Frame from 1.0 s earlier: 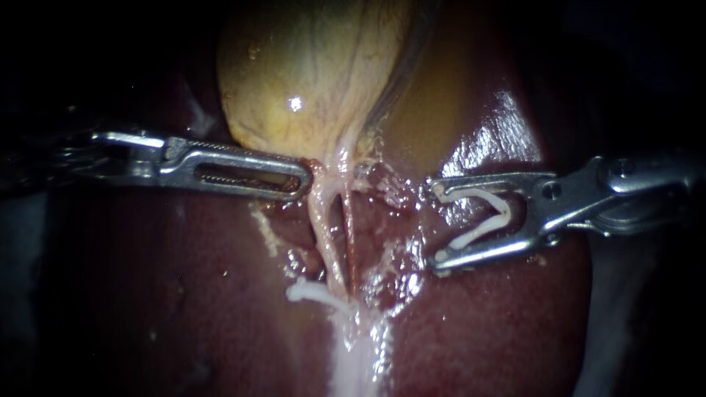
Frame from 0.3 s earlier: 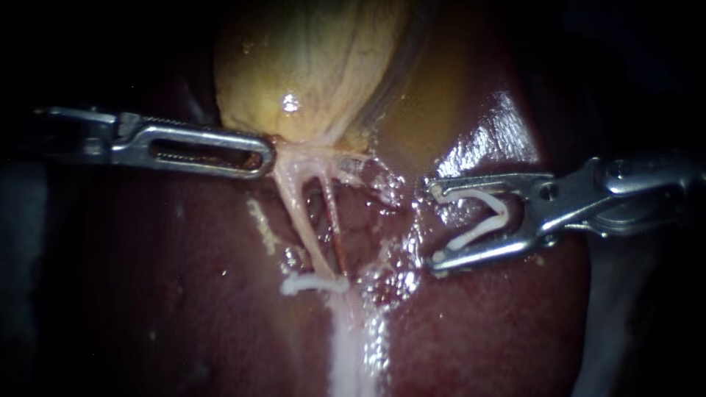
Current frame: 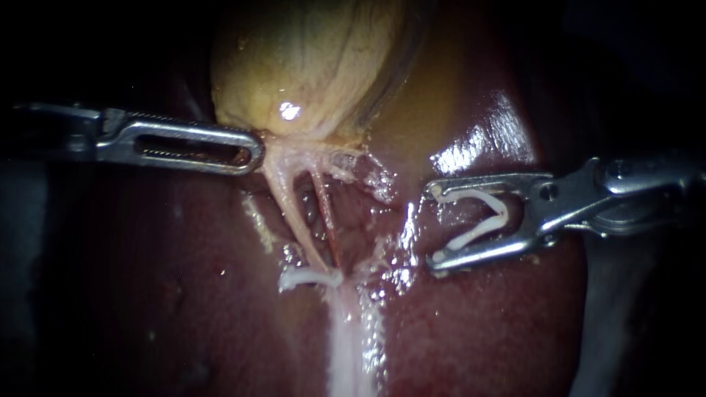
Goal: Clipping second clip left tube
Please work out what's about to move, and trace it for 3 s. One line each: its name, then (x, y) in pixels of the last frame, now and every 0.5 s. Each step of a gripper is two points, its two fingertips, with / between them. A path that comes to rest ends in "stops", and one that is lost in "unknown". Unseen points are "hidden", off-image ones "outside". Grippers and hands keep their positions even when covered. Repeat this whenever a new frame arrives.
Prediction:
white surgical clip: (472, 219) (424, 232) (353, 246) (333, 259) (316, 274) (306, 273) (300, 272)
left gripper: (261, 154)/(264, 146) (264, 156)/(266, 147) (270, 158)/(272, 149) stops
right gripper: (429, 187)/(429, 267) (379, 204)/(377, 281) (313, 217)/(306, 293) (299, 230)/(290, 303) (280, 252)/(273, 310) (267, 264)/(263, 295) (259, 271)/(257, 286)

